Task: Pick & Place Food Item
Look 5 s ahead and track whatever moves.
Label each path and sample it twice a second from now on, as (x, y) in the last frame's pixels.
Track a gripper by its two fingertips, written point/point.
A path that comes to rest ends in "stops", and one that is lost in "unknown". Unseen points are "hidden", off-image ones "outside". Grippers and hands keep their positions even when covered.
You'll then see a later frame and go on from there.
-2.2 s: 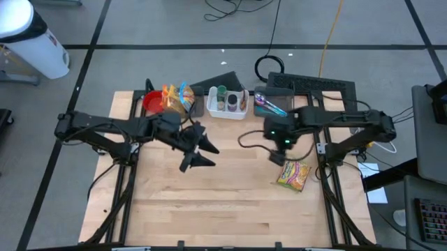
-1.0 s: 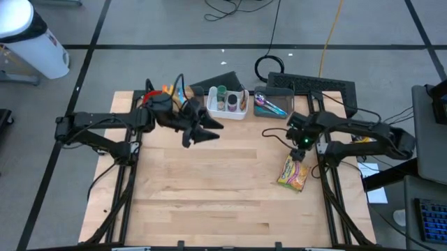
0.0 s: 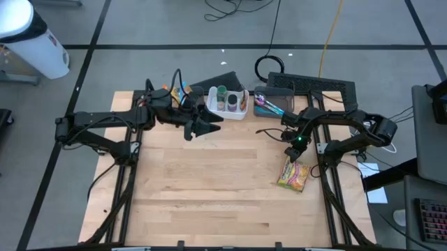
colorful ramen noodle packet: (294, 174) (292, 170) (288, 161) (279, 150) (269, 146) (258, 143) (254, 143) stops
robot's left gripper: (224, 120)/(221, 128) (224, 121)/(220, 129) (224, 119)/(222, 127) (234, 128)/(235, 136) (248, 127)/(250, 138) (252, 127)/(254, 138) (252, 128)/(254, 138) (251, 131)/(253, 139) (252, 133)/(253, 138) stops
robot's right gripper: (292, 163)/(295, 160) (293, 161)/(293, 161) (287, 149)/(287, 149) (279, 141)/(279, 141) (266, 137)/(266, 137) (257, 137)/(257, 137) stops

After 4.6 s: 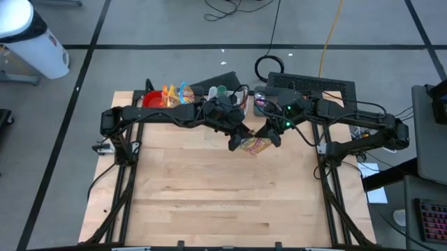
robot's right gripper: (255, 136)/(255, 136) (255, 136)/(255, 136) (254, 136)/(254, 136) (258, 132)/(259, 126) (267, 138)/(267, 131) (267, 136)/(267, 133) (265, 130)/(265, 130) stops

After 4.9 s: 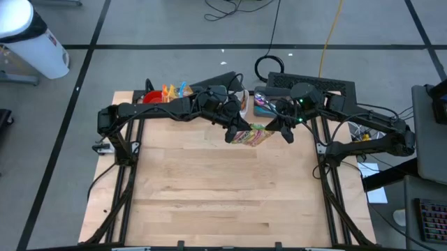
colorful ramen noodle packet: (252, 135) (253, 134) (264, 136) (261, 141) (257, 143) (254, 141) (253, 139) (252, 136) (251, 133) (250, 130) (233, 114)
robot's left gripper: (252, 128)/(252, 129) (252, 128)/(252, 129) (250, 117)/(250, 123) (250, 112)/(249, 120) (256, 124)/(255, 131) (256, 127)/(255, 135) (254, 127)/(253, 135) (254, 128)/(253, 133) (253, 132)/(253, 132) (251, 127)/(251, 127) (226, 85)/(226, 85)
robot's right gripper: (266, 129)/(266, 129) (266, 129)/(266, 129) (267, 131)/(267, 131) (265, 136)/(265, 136) (261, 135)/(261, 135) (259, 133)/(259, 133) (258, 133)/(258, 133) (258, 132)/(258, 132) (258, 132)/(258, 132) (258, 128)/(258, 125) (267, 103)/(270, 97)

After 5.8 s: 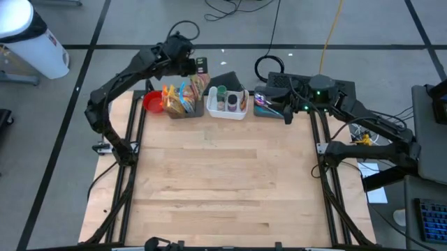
colorful ramen noodle packet: (200, 84) (194, 85) (191, 87) (189, 89) (188, 89) (192, 91) (195, 92) (196, 93) (193, 91) (192, 91) (194, 94)
robot's left gripper: (196, 67)/(196, 67) (194, 70)/(194, 70) (193, 77)/(193, 77) (191, 75)/(191, 75) (191, 77)/(191, 77) (189, 78)/(189, 78) (194, 83)/(194, 83) (194, 83)/(194, 83) (193, 80)/(193, 80) (192, 80)/(192, 80) (189, 83)/(189, 83)

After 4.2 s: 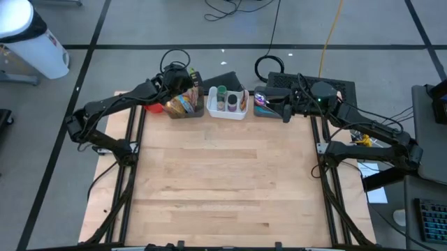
colorful ramen noodle packet: (191, 89) (193, 92) (195, 96) (197, 99) stops
robot's left gripper: (192, 78)/(192, 78) (190, 82)/(190, 82) (191, 86)/(191, 86) (194, 91)/(195, 91) (199, 96)/(199, 96) (198, 96)/(199, 96) (195, 88)/(202, 86) (177, 63)/(183, 66) (151, 81)/(153, 85) (137, 98)/(137, 101) (150, 104)/(150, 104)
robot's right gripper: (266, 104)/(268, 101) (264, 105)/(267, 102) (264, 105)/(267, 102) (264, 105)/(267, 103) (264, 105)/(267, 103) (264, 105)/(267, 102) (264, 105)/(267, 102) (270, 95)/(272, 91) (313, 80)/(313, 80) (330, 88)/(330, 88) (308, 92)/(308, 92)

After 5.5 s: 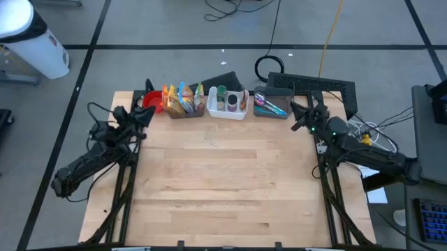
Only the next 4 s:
robot's left gripper: (157, 106)/(157, 108) (164, 114)/(164, 116) (166, 112)/(166, 113) (168, 114)/(168, 115) stops
robot's right gripper: (291, 102)/(291, 102) (288, 110)/(288, 110) (287, 115)/(287, 115) stops

